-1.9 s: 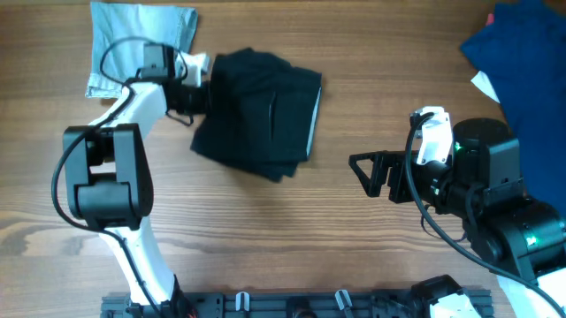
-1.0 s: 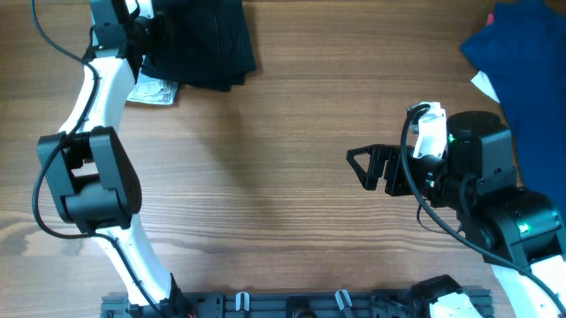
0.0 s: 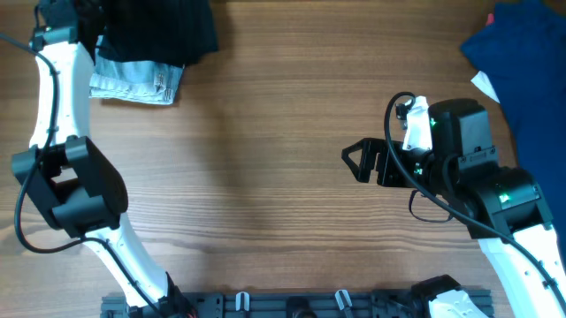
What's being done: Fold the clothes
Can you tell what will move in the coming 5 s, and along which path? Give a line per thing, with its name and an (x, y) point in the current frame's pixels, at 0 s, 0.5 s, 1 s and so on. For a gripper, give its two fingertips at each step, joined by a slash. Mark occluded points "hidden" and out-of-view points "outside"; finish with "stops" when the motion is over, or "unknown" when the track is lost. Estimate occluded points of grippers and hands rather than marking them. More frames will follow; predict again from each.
black folded garment: (160, 14) (146, 31) (146, 32) (149, 33) (155, 34) (155, 35) (153, 37) (152, 40) (148, 42) (144, 45) (139, 48)
robot's left gripper: outside (93, 23)/(122, 15) (101, 72)/(131, 51) (137, 70)/(141, 65) (138, 54)/(149, 19) (138, 25)/outside (58, 50)/(54, 8) (87, 63)/(90, 27) (99, 34)/(99, 34) (95, 18)/(95, 18) (69, 51)/(84, 36)

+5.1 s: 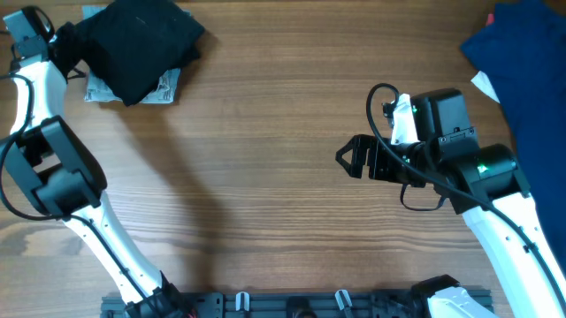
robot's left gripper: (67, 57)/(86, 37) outside (98, 57)/(98, 57) (114, 11)/(116, 10) (117, 33)/(143, 17) (95, 70)/(146, 47) (102, 254)/(168, 262) (109, 277)/(174, 288) stops
robot's right gripper: (338, 157)/(379, 162) (339, 159)/(380, 164) (339, 161)/(380, 164) (339, 161)/(380, 164) (338, 160)/(379, 163) (348, 205)/(385, 199) (396, 285)/(430, 265) (433, 248)/(458, 264) (455, 236)/(441, 277) (475, 220)/(485, 254) (407, 172)/(449, 174)

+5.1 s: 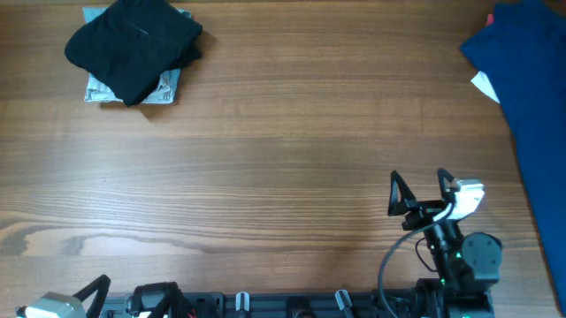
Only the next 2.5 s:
robot's left gripper: (110, 276)/(175, 288) (110, 276)/(175, 288) (110, 276)/(175, 288) (130, 245)/(184, 246) (169, 178)/(210, 183) (162, 167)/(208, 175)

